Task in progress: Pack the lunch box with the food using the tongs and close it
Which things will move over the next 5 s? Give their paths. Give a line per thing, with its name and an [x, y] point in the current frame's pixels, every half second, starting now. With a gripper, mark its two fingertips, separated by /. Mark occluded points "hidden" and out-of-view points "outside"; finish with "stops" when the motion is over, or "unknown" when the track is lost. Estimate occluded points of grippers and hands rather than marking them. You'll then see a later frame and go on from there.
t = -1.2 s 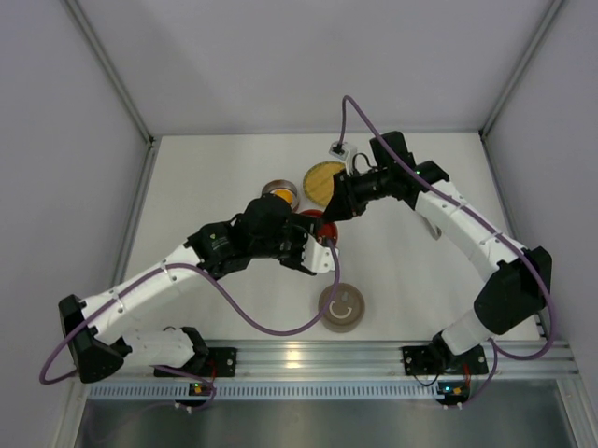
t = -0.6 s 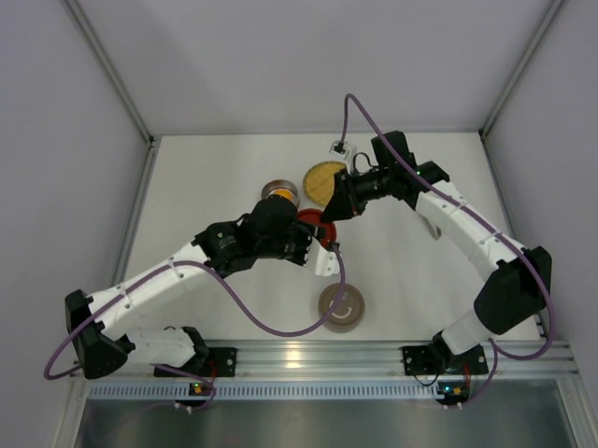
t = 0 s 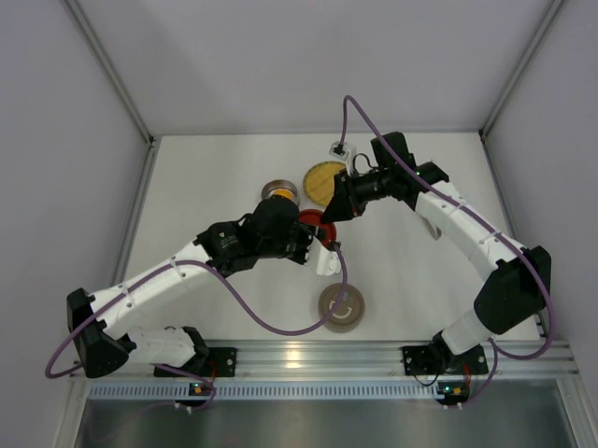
red round lid: [316, 229] [316, 229] [304, 219] [293, 208] [279, 182] [272, 187] [275, 193] [277, 194] [279, 195] stops
robot's left gripper: [315, 231]/[313, 241] [314, 232]/[313, 240] [313, 238]/[313, 239] [290, 198]/[290, 199] [278, 177]/[279, 177] [270, 180]/[270, 180] [271, 189]/[272, 189] [274, 189]/[275, 189] stops
robot's right gripper: [321, 220]/[323, 218] [321, 220]/[323, 218] [321, 221]/[323, 218] [352, 188]/[367, 184] [372, 186]/[390, 181] [372, 190]/[391, 185] stops

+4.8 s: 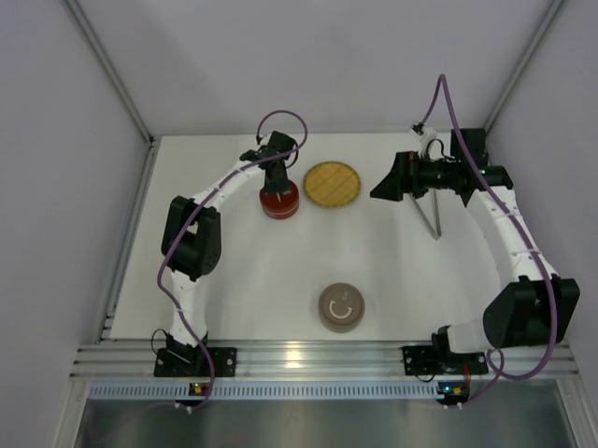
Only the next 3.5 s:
red round lid: [279, 197] [284, 202] [282, 247] [283, 288] stops
round red and steel lunch box with food: [280, 200] [285, 205] [282, 250] [284, 292] stops
robot's left gripper: [277, 191]/[277, 191] [282, 195]/[282, 195] [284, 242]/[284, 242] [285, 287]/[285, 288] [289, 287]/[287, 293] [289, 279]/[286, 294] [283, 221]/[295, 249] [235, 211]/[261, 220]
robot's right gripper: [371, 193]/[389, 189] [371, 194]/[389, 189] [371, 195]/[388, 189] [371, 195]/[389, 189] [371, 195]/[389, 188] [371, 195]/[389, 189] [374, 197]/[394, 189] [389, 214]/[413, 204]

